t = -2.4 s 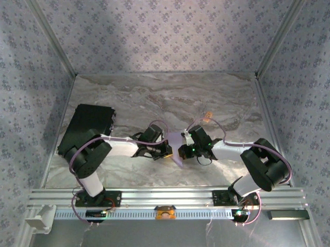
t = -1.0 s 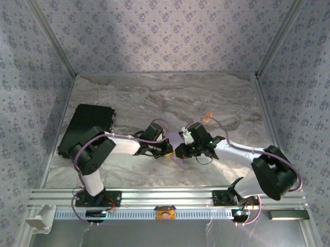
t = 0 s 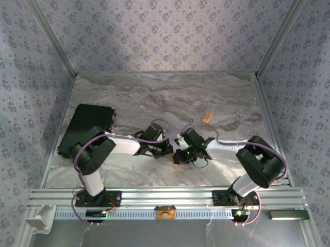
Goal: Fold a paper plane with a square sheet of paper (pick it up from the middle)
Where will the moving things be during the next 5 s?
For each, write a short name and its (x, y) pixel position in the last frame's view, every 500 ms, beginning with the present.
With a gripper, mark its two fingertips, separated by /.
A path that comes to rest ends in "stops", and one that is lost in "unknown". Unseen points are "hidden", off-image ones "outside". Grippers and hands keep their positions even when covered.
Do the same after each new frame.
robot's left gripper: (173, 152)/(173, 152) (173, 152)/(173, 152) (173, 153)/(173, 153) (173, 153)/(173, 153) (173, 153)/(173, 153) (173, 153)/(173, 153) (173, 153)/(173, 153) (173, 153)/(173, 153) (175, 149)/(175, 149) (170, 151)/(170, 151) (165, 147)/(165, 147)
robot's right gripper: (174, 162)/(174, 162) (172, 159)/(172, 159) (175, 163)/(175, 163) (180, 167)/(181, 168) (181, 163)/(182, 163) (179, 163)/(179, 163) (185, 166)/(185, 166) (179, 162)/(180, 162) stops

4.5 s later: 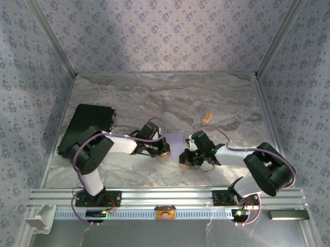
robot's right gripper: (179, 161)/(180, 162) (180, 161)/(180, 161) (181, 161)/(181, 161) (178, 157)/(178, 157) (175, 158)/(175, 158) (184, 164)/(184, 164) (191, 165)/(192, 165) (186, 160)/(187, 160) (181, 163)/(182, 163) (187, 165)/(188, 165) (185, 154)/(190, 156)

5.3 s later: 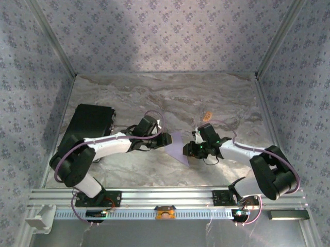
robot's left gripper: (165, 143)/(171, 141) (159, 146)/(167, 143) (158, 145)/(165, 142) (161, 145)/(168, 141) (164, 145)/(170, 142) (168, 143)/(171, 141) (170, 141)/(172, 140) stops
robot's right gripper: (183, 153)/(187, 154) (182, 151)/(185, 151) (182, 150)/(183, 150) (184, 148)/(185, 148) (185, 148)/(186, 148) (186, 148)/(188, 149) (185, 148)/(193, 147) (179, 158)/(185, 152) (179, 158)/(184, 152) (180, 157)/(184, 152) (181, 155)/(183, 153)

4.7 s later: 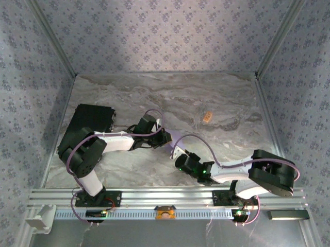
robot's left gripper: (171, 140)/(172, 140) (171, 140)/(172, 140) (171, 140)/(172, 140) (167, 139)/(171, 136) (165, 137)/(170, 135) (165, 138)/(169, 135) (164, 138)/(169, 136) (165, 138)/(169, 136) (165, 138)/(168, 136) (166, 140)/(168, 139) (169, 143)/(171, 142)

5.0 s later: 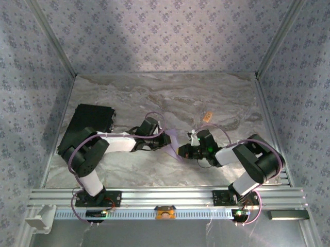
robot's right gripper: (177, 152)/(177, 152) (177, 151)/(178, 151) (178, 151)/(178, 151) (178, 151)/(178, 151) (177, 151)/(178, 151) (177, 151)/(178, 151) (177, 151)/(178, 152) (179, 154)/(180, 154) (179, 155)/(181, 155) (180, 157)/(181, 157) (182, 159)/(182, 159)

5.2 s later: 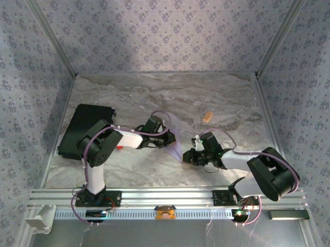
robot's right gripper: (182, 159)/(183, 160) (183, 161)/(184, 161) (184, 162)/(185, 163) (183, 154)/(183, 154) (175, 152)/(175, 152) (177, 155)/(177, 155) (181, 160)/(181, 160) (186, 165)/(186, 165) (176, 150)/(176, 150) (176, 152)/(176, 152) (181, 159)/(181, 159)

